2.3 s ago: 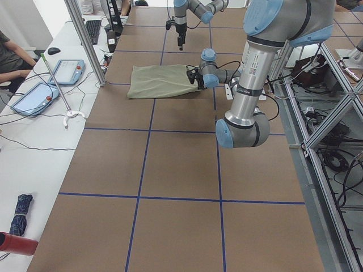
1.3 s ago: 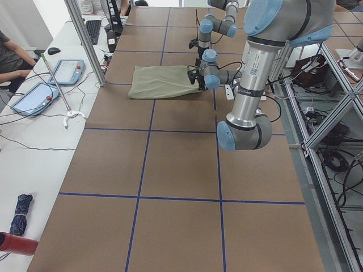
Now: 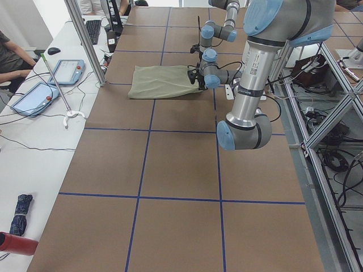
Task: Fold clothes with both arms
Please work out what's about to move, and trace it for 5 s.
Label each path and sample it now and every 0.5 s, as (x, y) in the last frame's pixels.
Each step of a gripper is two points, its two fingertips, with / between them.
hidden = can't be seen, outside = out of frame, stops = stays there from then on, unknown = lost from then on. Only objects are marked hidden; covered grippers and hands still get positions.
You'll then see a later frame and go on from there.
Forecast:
olive green shirt: (163, 81) (163, 81) (163, 81) (164, 81) (170, 81) (176, 82) (178, 82) (177, 83) (174, 84) (171, 84) (169, 84)
robot's left gripper: (200, 90)/(200, 89) (200, 90)/(200, 89) (200, 90)/(200, 89) (200, 90)/(200, 90) (201, 87)/(201, 87) (212, 79)/(212, 78) (216, 76)/(216, 75) (196, 73)/(196, 73) (177, 76)/(177, 75) (168, 80)/(168, 79) (155, 88)/(153, 79)
robot's right gripper: (199, 74)/(205, 69) (198, 76)/(204, 70) (198, 75)/(202, 71) (199, 73)/(199, 72) (198, 70)/(199, 70) (208, 62)/(208, 62) (208, 57)/(209, 57) (191, 57)/(192, 57) (175, 57)/(175, 57) (163, 62)/(164, 61) (156, 62)/(160, 62)

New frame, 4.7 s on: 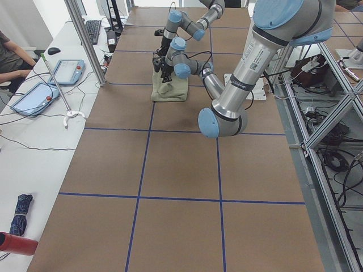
robot's left gripper: (163, 83)/(162, 79) (151, 90)/(148, 79) (142, 94)/(141, 82) (132, 102)/(134, 90) (131, 105)/(133, 92) stops
robot's right gripper: (161, 62)/(161, 62) (154, 62)/(160, 61) (157, 63)/(165, 61) (171, 73)/(173, 67) (178, 82)/(177, 75) (173, 87)/(173, 79) (164, 88)/(165, 80) (150, 86)/(151, 78) (144, 83)/(146, 75) (157, 83)/(159, 75) (163, 84)/(165, 76)

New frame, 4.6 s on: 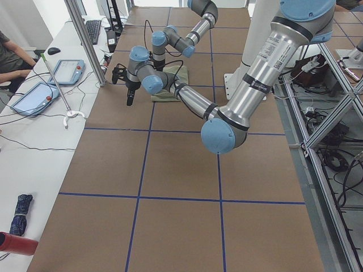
robot's left gripper: (129, 105)/(131, 93) (129, 105)/(131, 93) (129, 105)/(131, 92) (129, 104)/(131, 92) (128, 104)/(131, 92) (123, 108)/(128, 95) (111, 128)/(122, 115) (108, 148)/(121, 135) (114, 170)/(126, 156) (122, 189)/(132, 172) (133, 198)/(142, 179)
robot's right gripper: (158, 83)/(161, 75) (162, 85)/(165, 76) (156, 85)/(159, 77) (148, 81)/(151, 74) (141, 74)/(144, 67) (142, 53)/(144, 48) (148, 23)/(150, 19) (161, 9)/(162, 5) (170, 9)/(171, 5) (174, 7)/(176, 3) (179, 2)/outside

